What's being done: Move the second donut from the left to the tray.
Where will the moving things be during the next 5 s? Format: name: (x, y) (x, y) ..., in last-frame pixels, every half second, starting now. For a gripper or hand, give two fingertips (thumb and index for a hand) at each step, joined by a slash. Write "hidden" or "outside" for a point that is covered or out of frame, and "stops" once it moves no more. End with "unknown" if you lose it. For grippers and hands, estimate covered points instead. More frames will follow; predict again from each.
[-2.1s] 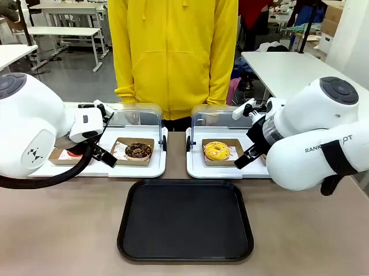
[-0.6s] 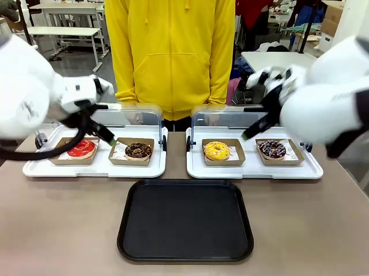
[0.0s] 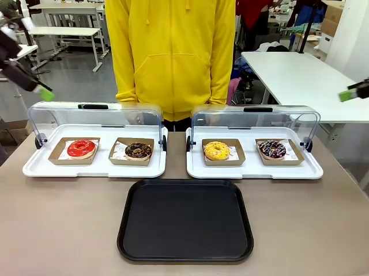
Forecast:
left gripper: (52, 98)/(52, 90) (17, 98)/(25, 90) stops
right gripper: (340, 98)/(348, 88) (357, 105)/(361, 95) (360, 106)/(362, 97) stops

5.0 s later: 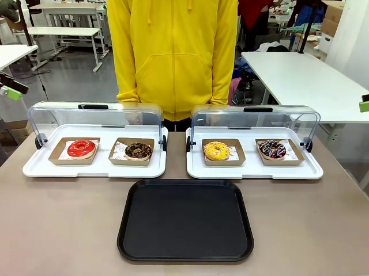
human hand on the left: (141, 121)/(138, 126) (141, 121)/(138, 126) (141, 121)/(138, 126) (140, 121)/(137, 126) (140, 121)/(137, 126) (144, 106)/(141, 114) (140, 89)/(139, 107) (136, 85)/(135, 108) (138, 88)/(134, 109) (137, 88)/(133, 109) (134, 88)/(133, 109)
human hand on the right: (207, 121)/(210, 126) (207, 121)/(210, 126) (207, 121)/(210, 126) (207, 121)/(210, 126) (207, 121)/(210, 126) (207, 121)/(210, 126) (206, 121)/(209, 126) (202, 121)/(205, 126) (196, 120)/(198, 126) (193, 117)/(196, 125) (203, 120)/(206, 126)

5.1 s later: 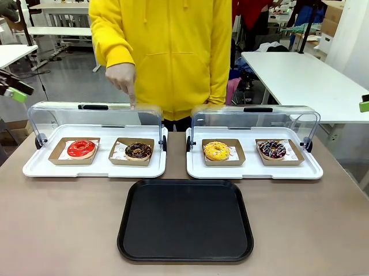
left gripper: (25, 99)/(33, 92) (80, 121)/(86, 109) (92, 137)/(99, 123) (105, 153)/(111, 137) (114, 165)/(120, 148) (110, 165)/(117, 147) (110, 167)/(118, 149) (112, 169)/(120, 152) (114, 170)/(121, 154) (116, 168)/(120, 160) (116, 166)/(118, 161)
human hand on the right: (205, 121)/(208, 126) (216, 121)/(219, 126) stops

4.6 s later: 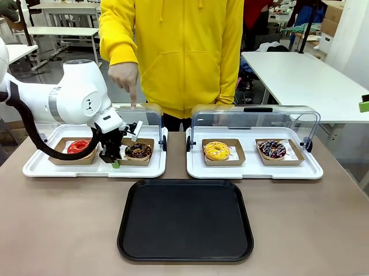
chocolate sprinkle donut in cardboard box: (133, 151) (132, 151) (133, 150) (137, 140) (133, 144) (141, 156) (165, 177) (179, 194) (182, 202) (182, 205) (182, 205)
left gripper: (116, 168)/(120, 161) (116, 165)/(118, 161) (117, 165)/(118, 161) (120, 155)/(121, 151) (114, 160)/(115, 156) (123, 177)/(124, 172) (146, 200)/(148, 195) (160, 217)/(161, 212) (163, 225)/(164, 220) (165, 230)/(166, 221) (164, 230)/(167, 213)
human hand on the left: (135, 86)/(134, 109) (137, 87)/(134, 107) (144, 113)/(141, 122) (145, 119)/(142, 126) (145, 119)/(142, 126) (145, 119)/(142, 126) (146, 119)/(143, 126) (146, 119)/(144, 126) (146, 119)/(144, 126) (146, 119)/(144, 126) outside

